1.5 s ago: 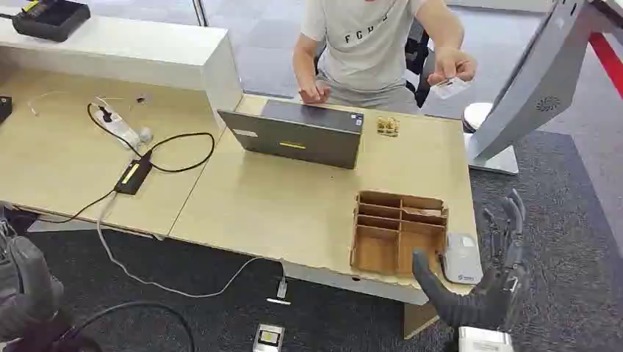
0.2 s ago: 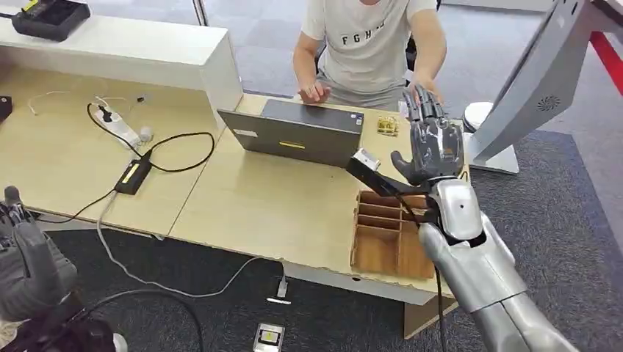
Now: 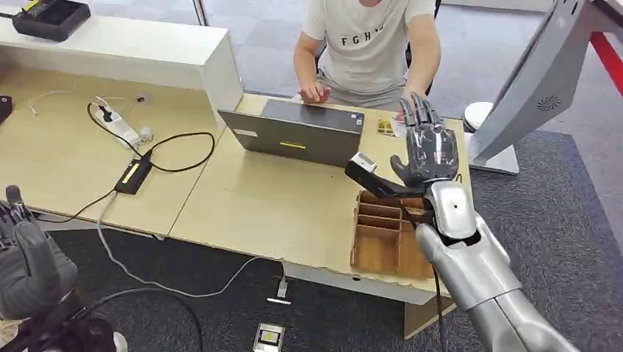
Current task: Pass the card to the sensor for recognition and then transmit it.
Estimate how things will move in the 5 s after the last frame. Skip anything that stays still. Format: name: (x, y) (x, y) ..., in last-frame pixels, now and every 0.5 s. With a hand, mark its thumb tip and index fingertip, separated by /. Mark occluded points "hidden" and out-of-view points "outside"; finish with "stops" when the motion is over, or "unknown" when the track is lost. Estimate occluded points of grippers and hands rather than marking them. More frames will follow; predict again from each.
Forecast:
white ID card: (409, 126) hidden hidden hidden (524, 213) (490, 236) (483, 255) (477, 264) (473, 244) (504, 160) (471, 146)
left robot hand: (23, 227)/(13, 190) (24, 229)/(12, 193) (24, 231)/(11, 196) (23, 236)/(10, 201) (20, 243)/(9, 207) (20, 240)/(7, 207) (25, 237)/(9, 205) (28, 234)/(16, 201) (33, 230)/(22, 196) (49, 226)/(41, 191) (52, 226)/(45, 193)
right robot hand: (394, 159)/(403, 100) (402, 155)/(410, 114) (409, 152)/(417, 129) (443, 170)/(454, 156) (507, 212)/(527, 199) (486, 242)/(498, 228) (481, 262)/(492, 251) (475, 270)/(484, 259) (470, 251)/(481, 238) (499, 167)/(515, 153) (465, 153)/(477, 137)
human hand on the right: (398, 118)/(409, 123) (405, 122)/(415, 128) (413, 127)/(422, 133) (415, 131)/(423, 137) (413, 134)/(418, 142) (413, 134)/(417, 143) (413, 134)/(417, 143) (412, 134)/(416, 143) (413, 134)/(418, 143) (431, 116)/(437, 135) (414, 112)/(422, 129)

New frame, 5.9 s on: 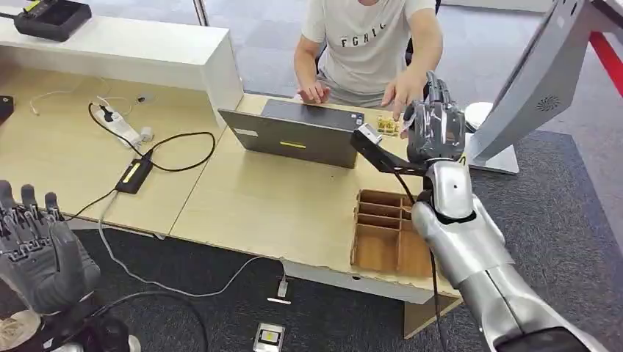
left robot hand: (56, 226)/(51, 196) (54, 227)/(48, 198) (52, 229)/(45, 199) (53, 227)/(46, 197) (56, 224)/(49, 194) (54, 224)/(45, 194) (44, 229)/(32, 198) (34, 234)/(18, 202) (30, 237)/(17, 203) (32, 237)/(22, 202) (40, 232)/(33, 199)
right robot hand: (407, 129)/(410, 110) (406, 133)/(413, 97) (405, 137)/(416, 83) (404, 162)/(421, 100) (402, 201)/(427, 137) (399, 222)/(426, 159) (394, 218)/(414, 159) (388, 215)/(402, 159) (393, 222)/(407, 168) (400, 235)/(415, 181) (411, 240)/(432, 184)
human hand on the right: (384, 103)/(395, 119) (393, 104)/(403, 117) (403, 105)/(410, 115) (410, 112)/(416, 122) (414, 123)/(421, 134) (416, 129)/(424, 140) (414, 127)/(423, 139) stops

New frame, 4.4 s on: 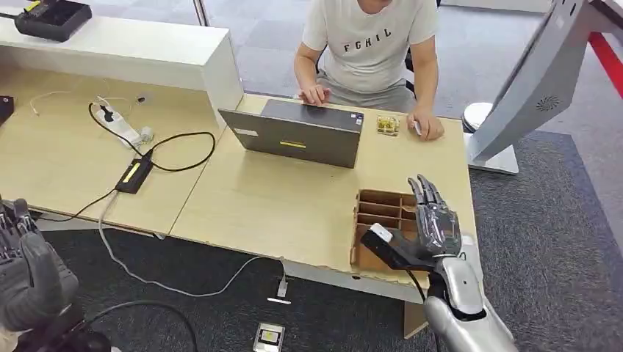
tan patterned card: (421, 212) (421, 212) (421, 212) (421, 212) (421, 212) (420, 213) (420, 214) (419, 210) (419, 196) (421, 166) (417, 145)
left robot hand: (30, 238)/(19, 203) (39, 233)/(31, 199) (45, 229)/(38, 195) (53, 225)/(45, 192) (60, 222)/(52, 189) (65, 221)/(57, 188) (67, 223)/(59, 190) (66, 224)/(59, 191) (63, 225)/(57, 193) (55, 228)/(47, 196) (48, 230)/(37, 200)
right robot hand: (397, 233)/(411, 180) (412, 239)/(432, 184) (410, 242)/(429, 185) (411, 238)/(428, 185) (413, 233)/(427, 184) (415, 228)/(425, 191) (419, 221)/(423, 204) (417, 217)/(424, 199) (415, 201)/(426, 185) (424, 171)/(426, 156) (421, 151)/(418, 136)

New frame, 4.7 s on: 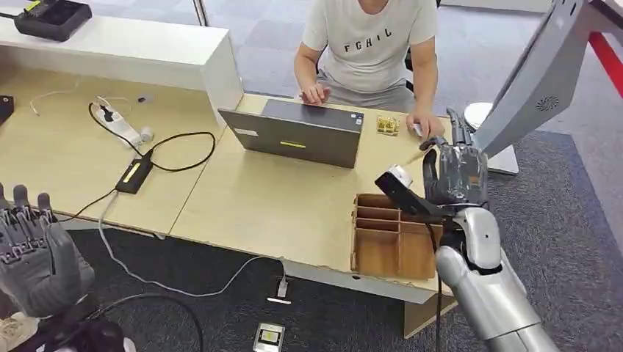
tan patterned card: (422, 154) (414, 139) (406, 124) (406, 112) (410, 104) (415, 95) (418, 93) (415, 105) (412, 114) stops
left robot hand: (53, 229)/(44, 197) (45, 232)/(33, 202) (37, 235)/(22, 207) (33, 237)/(18, 209) (32, 237)/(19, 209) (31, 237)/(20, 209) (36, 237)/(25, 207) (41, 237)/(27, 208) (32, 240)/(18, 214) (15, 242)/(3, 222) (6, 248)/(0, 231)
right robot hand: (428, 159)/(425, 144) (417, 146)/(414, 131) (405, 133)/(402, 119) (405, 128)/(405, 107) (414, 130)/(418, 96) (423, 132)/(432, 85) (409, 143)/(428, 85) (405, 168)/(447, 107) (421, 204)/(491, 148) (442, 243)/(540, 195) (444, 245)/(547, 200)
human hand on the right: (410, 126)/(422, 138) (405, 112)/(416, 123) (399, 98)/(409, 108) (400, 93)/(407, 103) (404, 93)/(410, 105) (409, 93)/(412, 108) (411, 91)/(418, 100) (410, 103)/(417, 110) (407, 112)/(413, 121) (404, 114)/(409, 123) (405, 109)/(410, 119)

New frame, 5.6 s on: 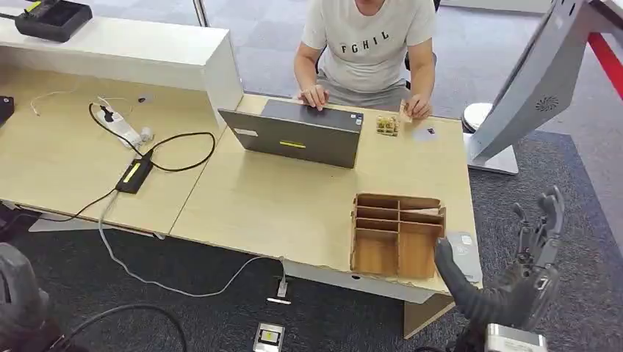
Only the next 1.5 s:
human hand on the left: (327, 97)/(320, 109) (330, 92)/(323, 102) (336, 82)/(337, 94) (343, 76)/(351, 93)
human hand on the right: (406, 105)/(411, 115) (405, 104)/(410, 116) (379, 90)/(381, 101) (340, 74)/(336, 88)

